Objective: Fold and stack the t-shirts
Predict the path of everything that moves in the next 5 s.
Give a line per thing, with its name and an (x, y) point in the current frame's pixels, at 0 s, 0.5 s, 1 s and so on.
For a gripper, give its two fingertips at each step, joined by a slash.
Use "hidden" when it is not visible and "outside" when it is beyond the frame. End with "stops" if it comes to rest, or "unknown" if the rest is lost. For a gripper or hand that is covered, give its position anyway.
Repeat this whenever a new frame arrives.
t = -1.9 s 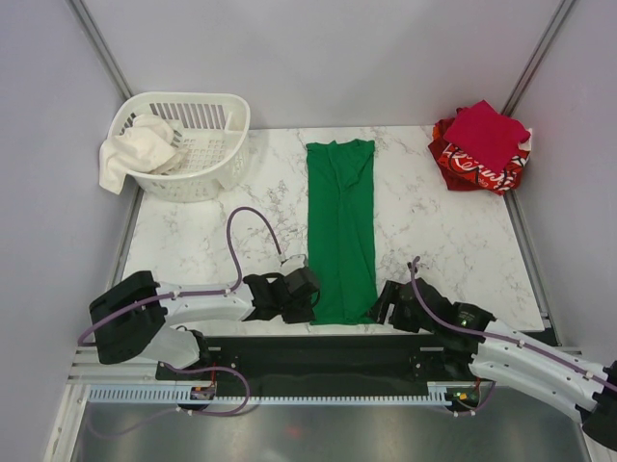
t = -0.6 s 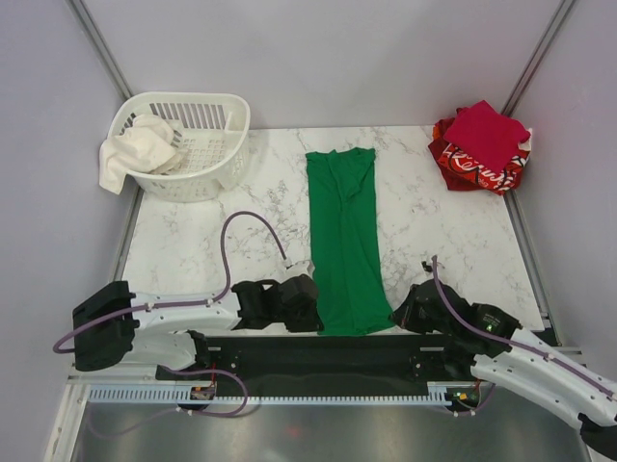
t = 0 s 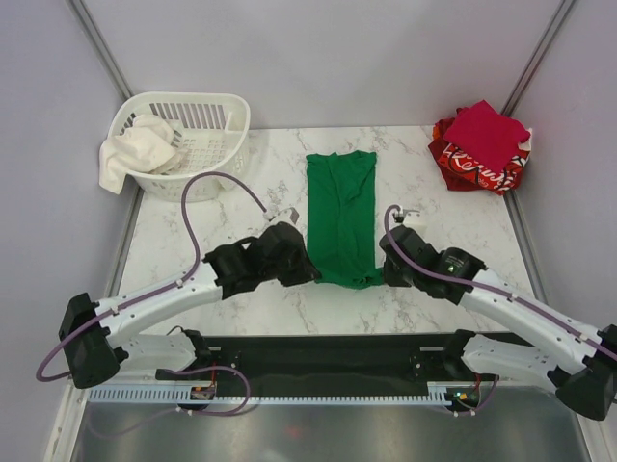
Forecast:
green t-shirt: (341, 218) (341, 214) (341, 214) (342, 211) (342, 210) (342, 210) (342, 210) (342, 210) (343, 211) (348, 218) (353, 242)
robot's left gripper: (319, 274)/(319, 274) (316, 236)/(316, 236) (315, 228)/(315, 228) (307, 214)/(320, 211) (299, 190)/(318, 185) (295, 265)/(313, 263) (295, 266)/(311, 262) (300, 266)/(315, 262) (309, 264)/(318, 262) (319, 266)/(319, 266) (330, 297)/(330, 297)
robot's right gripper: (384, 273)/(384, 273) (377, 236)/(377, 236) (372, 225)/(372, 225) (359, 207)/(377, 209) (365, 192)/(392, 195) (365, 262)/(385, 264) (363, 261)/(378, 263) (365, 262)/(367, 262) (363, 263)/(364, 263) (369, 273)/(370, 273) (383, 290)/(383, 290)

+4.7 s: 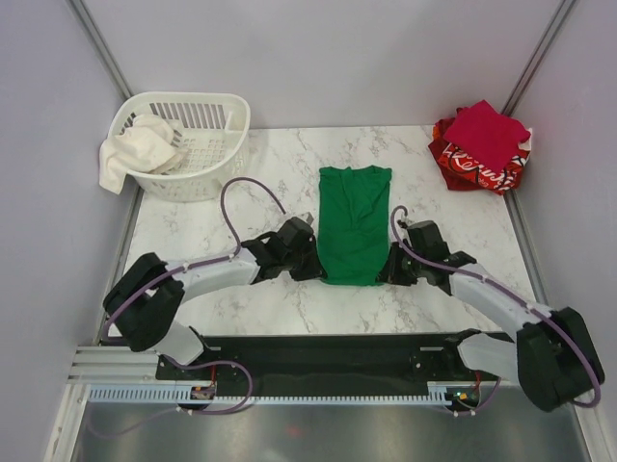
green t-shirt: (354, 225) (353, 250) (351, 236) (352, 234) (350, 226) (349, 223) (351, 227) (358, 236) (361, 239) (365, 236) (368, 234)
robot's left gripper: (325, 275)/(325, 275) (326, 299)/(326, 299) (324, 254)/(324, 254) (327, 224)/(327, 224) (324, 190)/(328, 188) (307, 184)/(329, 171) (312, 202)/(335, 194) (307, 218)/(333, 214) (319, 241)/(345, 243) (324, 251)/(349, 252) (323, 254)/(348, 255)
robot's right gripper: (377, 280)/(378, 280) (387, 293)/(388, 293) (386, 254)/(386, 254) (381, 229)/(382, 229) (371, 195)/(383, 198) (374, 169)/(400, 177) (373, 251)/(376, 252) (370, 228)/(391, 235) (380, 216)/(380, 216) (396, 218)/(396, 218) (383, 198)/(405, 206)

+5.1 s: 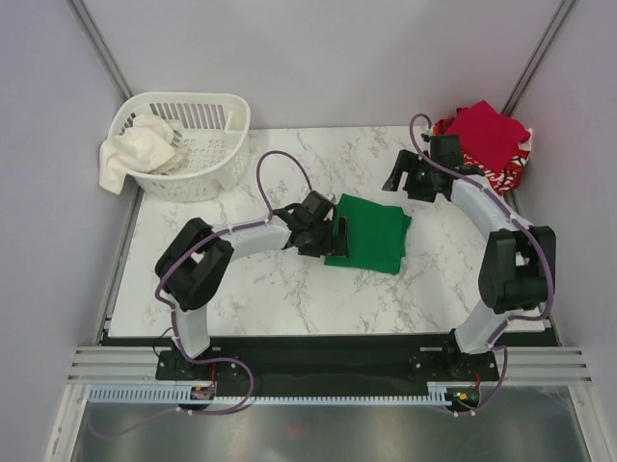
green t-shirt: (368, 234) (365, 234) (364, 233) (366, 228) (374, 215) (387, 169) (434, 110) (467, 125) (478, 140) stops
robot's left gripper: (320, 255)/(347, 255) (293, 258)/(322, 260) stops
robot's right gripper: (386, 188)/(409, 196) (393, 230)/(414, 242) (387, 216)/(401, 227) (391, 226)/(391, 226) (393, 186)/(393, 186) (397, 146)/(397, 146) (457, 78)/(457, 78) (482, 140)/(484, 146) (499, 142)/(508, 157) (536, 89)/(555, 103) (485, 142)/(490, 146)

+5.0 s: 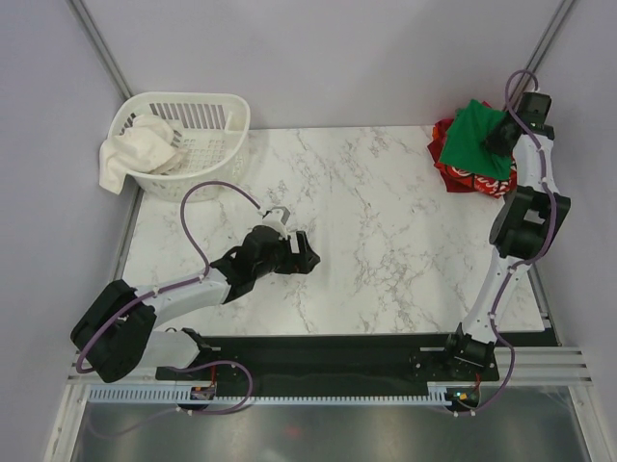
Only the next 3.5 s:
robot's left gripper: (293, 256)/(318, 258) (293, 256)/(318, 258) (294, 256)/(319, 257) (295, 255)/(319, 257) (295, 255)/(319, 256) (294, 255)/(317, 257) (245, 180)/(279, 182) (195, 183)/(235, 180)
robot's right gripper: (485, 142)/(490, 146) (514, 122)/(520, 128) (515, 124)/(522, 128) (517, 127)/(525, 131) (534, 101)/(560, 115) (597, 55)/outside (339, 217)/(370, 213) (336, 267)/(364, 256)

